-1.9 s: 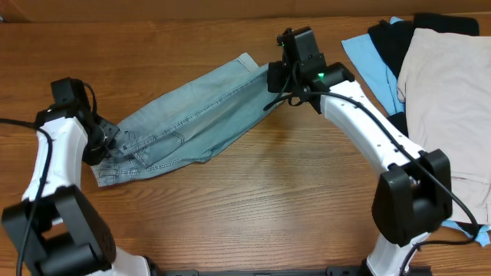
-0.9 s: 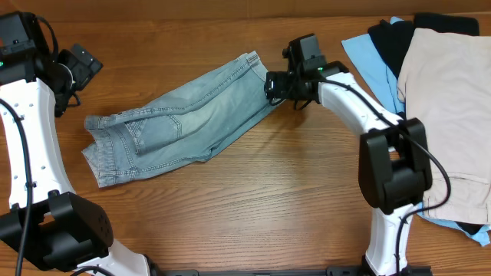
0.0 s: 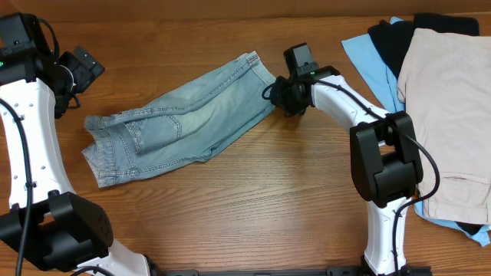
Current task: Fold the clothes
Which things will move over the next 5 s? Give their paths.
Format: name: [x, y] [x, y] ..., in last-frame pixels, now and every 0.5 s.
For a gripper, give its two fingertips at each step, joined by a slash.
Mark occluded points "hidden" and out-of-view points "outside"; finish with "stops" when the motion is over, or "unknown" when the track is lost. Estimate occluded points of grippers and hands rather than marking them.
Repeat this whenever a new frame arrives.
light blue denim shorts: [183, 125] [236, 130] [240, 136] [240, 136] [240, 136] [239, 140] [238, 145] stops
robot's left gripper: [69, 103]/[97, 72] [74, 109]/[102, 79] [132, 125]/[165, 113] [135, 121]/[166, 116] [165, 144]/[165, 144] [156, 155]/[156, 155] [160, 161]/[160, 161] [158, 163]/[165, 159] [153, 164]/[182, 146] [131, 166]/[165, 151] [123, 179]/[156, 163]
robot's right gripper: [273, 101]/[277, 104] [336, 134]/[336, 134] [331, 124]/[353, 134] [329, 108]/[360, 119] [329, 106]/[360, 117] [308, 110]/[312, 111] [302, 107]/[302, 107] [287, 87]/[306, 92] [331, 92]/[358, 102] stops

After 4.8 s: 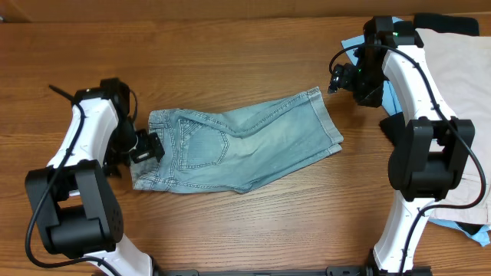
light blue denim shorts: [235, 145] [236, 140] [230, 136] [212, 130] [204, 126] [238, 137] [237, 132] [196, 123] [175, 120] [182, 120] [198, 118]
robot's left gripper: [122, 175]/[157, 160] [128, 161]/[158, 149] [147, 132]/[148, 132] [126, 96]/[127, 96] [161, 72]/[162, 72] [256, 112]/[257, 113] [231, 74]/[233, 74] [134, 63]/[135, 63] [129, 64]/[131, 64] [135, 65]/[137, 64] [201, 72]/[203, 72]
robot's right gripper: [329, 93]/[358, 103] [329, 92]/[358, 102] [329, 94]/[358, 104] [322, 107]/[322, 108] [309, 107]/[309, 107] [325, 102]/[325, 102] [316, 104]/[316, 104] [275, 117]/[276, 118] [254, 116]/[254, 116] [241, 121]/[241, 121] [240, 122]/[240, 122]

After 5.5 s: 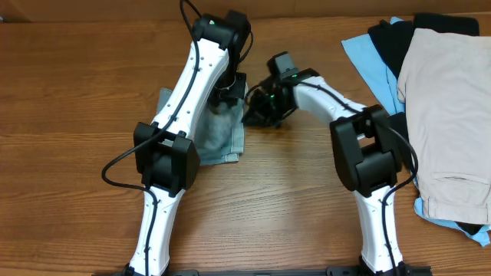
light blue denim shorts: [201, 125] [207, 126] [207, 126] [207, 126] [207, 126] [206, 125] [159, 97] [85, 83] [74, 80] [80, 78] [79, 76]
robot's left gripper: [217, 104]/[231, 105] [191, 70]/[230, 74] [217, 82]/[249, 106] [223, 129]/[250, 158] [219, 135]/[242, 161] [225, 141]/[229, 145] [199, 105]/[203, 106] [99, 62]/[103, 59] [77, 42]/[103, 19] [64, 61]/[105, 48] [104, 120]/[140, 112]
robot's right gripper: [246, 119]/[249, 122] [282, 87]/[295, 98] [317, 72]/[338, 94] [330, 78]/[352, 99] [331, 79]/[353, 100] [331, 80]/[353, 101] [331, 81]/[353, 101] [330, 82]/[353, 102] [319, 82]/[343, 101] stops

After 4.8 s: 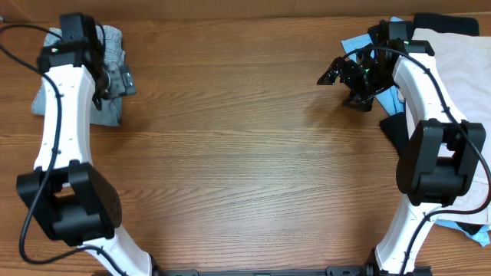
light blue denim shorts: [80, 78] [77, 71] [74, 62] stops
robot's left gripper: [86, 99]/[126, 88] [111, 121]/[145, 115] [106, 102]/[139, 98] [100, 73]/[142, 72] [124, 38]/[173, 36] [125, 39]/[173, 37] [125, 40]/[174, 37] [125, 40]/[174, 37] [125, 40]/[174, 37] [124, 43]/[173, 41] [83, 92]/[145, 91]
robot's right gripper: [319, 84]/[343, 103] [319, 84]/[343, 103] [319, 84]/[343, 103] [323, 87]/[351, 103] [354, 95]/[393, 106] [356, 63]/[400, 62] [347, 136]/[389, 125] [335, 163]/[374, 152] stops

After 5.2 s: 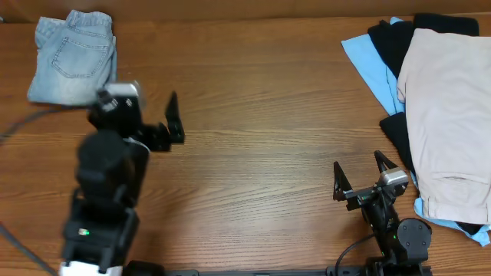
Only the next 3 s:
robot's left gripper: [121, 100]/[171, 99] [124, 159]/[163, 155] [121, 167]/[159, 161] stops

